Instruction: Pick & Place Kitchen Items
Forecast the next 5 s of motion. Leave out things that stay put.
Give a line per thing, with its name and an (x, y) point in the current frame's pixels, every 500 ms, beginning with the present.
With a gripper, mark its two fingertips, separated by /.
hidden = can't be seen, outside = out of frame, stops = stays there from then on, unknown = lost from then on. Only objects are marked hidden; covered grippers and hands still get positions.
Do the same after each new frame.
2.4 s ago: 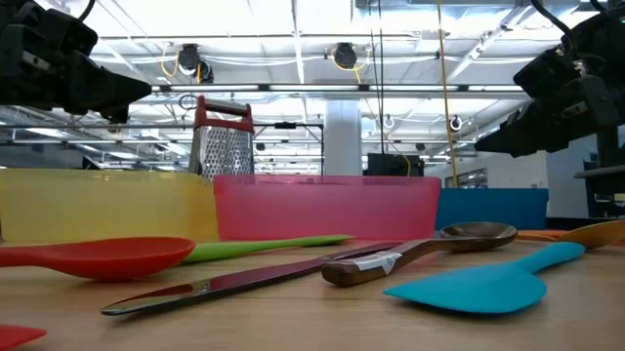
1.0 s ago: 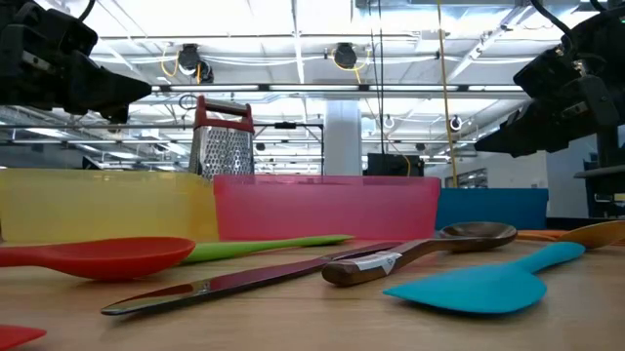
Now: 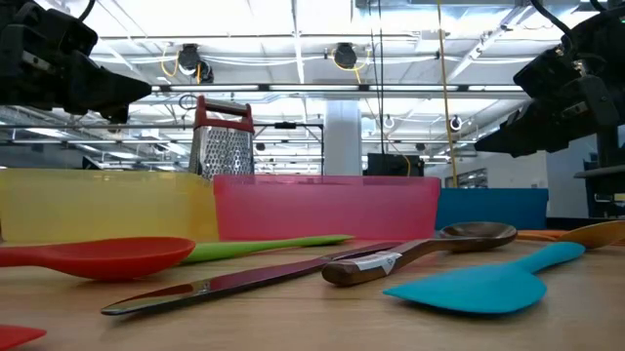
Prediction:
robot's left gripper: (151, 90)/(148, 88) (151, 90)/(148, 88) (151, 90)/(149, 88) (151, 90)/(148, 88) (151, 90)/(149, 88) (151, 90)/(148, 88) (151, 90)/(148, 88) (151, 90)/(148, 88) (151, 90)/(149, 88) (154, 75)/(152, 73) (153, 43)/(150, 40)
robot's right gripper: (481, 148)/(481, 148) (481, 148)/(481, 148) (481, 148)/(481, 148) (481, 148)/(481, 148) (481, 148)/(481, 148) (467, 95)/(466, 95) (469, 47)/(469, 48) (471, 38)/(470, 39) (465, 50)/(460, 57) (462, 53)/(458, 60) (454, 66)/(453, 71)

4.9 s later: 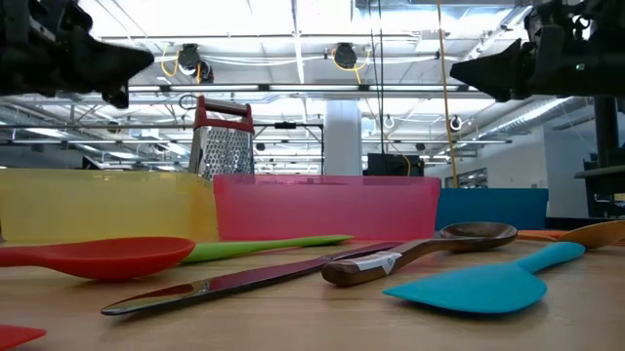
red silicone spoon: (86, 257) (86, 257) (86, 257) (86, 257) (86, 257) (86, 257) (86, 257) (88, 255) (101, 245) (113, 235) (130, 137)
robot's left gripper: (154, 54)/(152, 52) (151, 21)/(141, 11) (194, 8)/outside (236, 2)/outside (229, 22)/(215, 3) (195, 73)/(180, 44) (136, 138)/(117, 112) outside outside (40, 267)/(33, 269) (147, 119)/(144, 118)
robot's right gripper: (454, 69)/(453, 73) (453, 61)/(452, 67) (453, 56)/(452, 62) (451, 74)/(450, 79) (450, 90)/(449, 95) (451, 96)/(449, 100) (451, 101)/(450, 105) stops

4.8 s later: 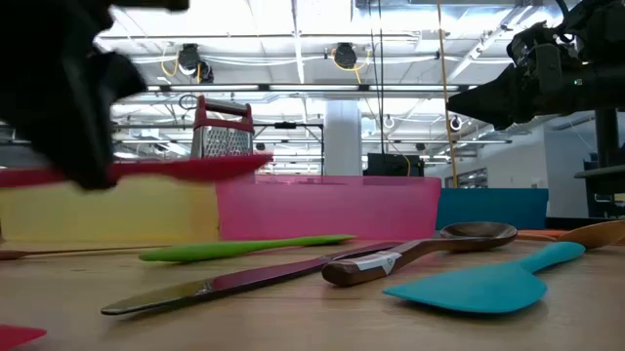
red silicone spoon: (127, 172) (133, 84) (139, 47) (142, 96) hidden hidden hidden hidden hidden hidden hidden
robot's left gripper: (119, 174)/(114, 173) (177, 81)/(176, 80) (181, 51)/(184, 49) (164, 107)/(168, 106) (168, 180)/(172, 180) (152, 215)/(157, 214) (148, 219)/(153, 218) (141, 221)/(152, 218) (143, 219)/(153, 217) (138, 194)/(148, 193) (138, 186)/(147, 185)

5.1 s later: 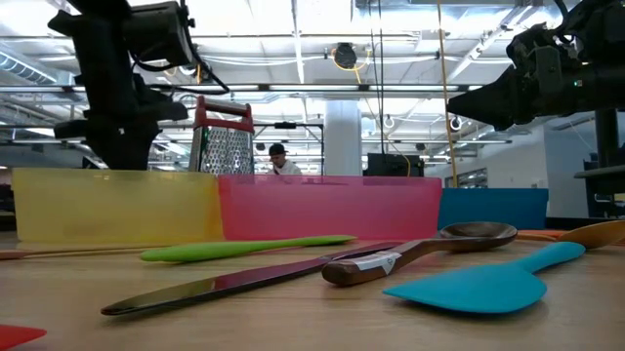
robot's left gripper: (132, 187)/(141, 186) (97, 154)/(108, 153) (53, 123)/(66, 122) outside outside outside outside outside outside outside outside

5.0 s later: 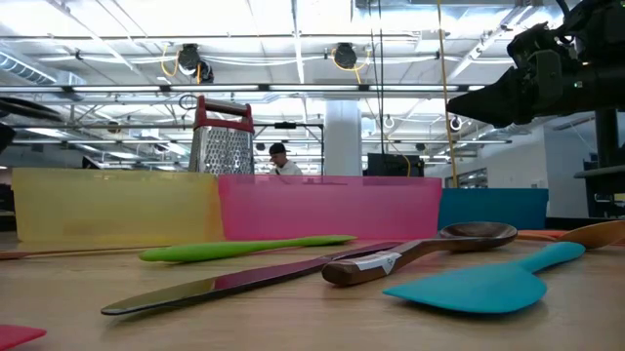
yellow-green silicone spoon: hidden hidden hidden hidden hidden hidden (58, 104) (96, 120) (133, 134) (165, 144) (174, 168)
robot's left gripper: outside outside outside outside outside (1, 101)/(6, 102) (62, 108)/(67, 109) (115, 122)/(119, 122) (160, 133)/(164, 134) (191, 136)/(194, 136) (183, 175)/(187, 176)

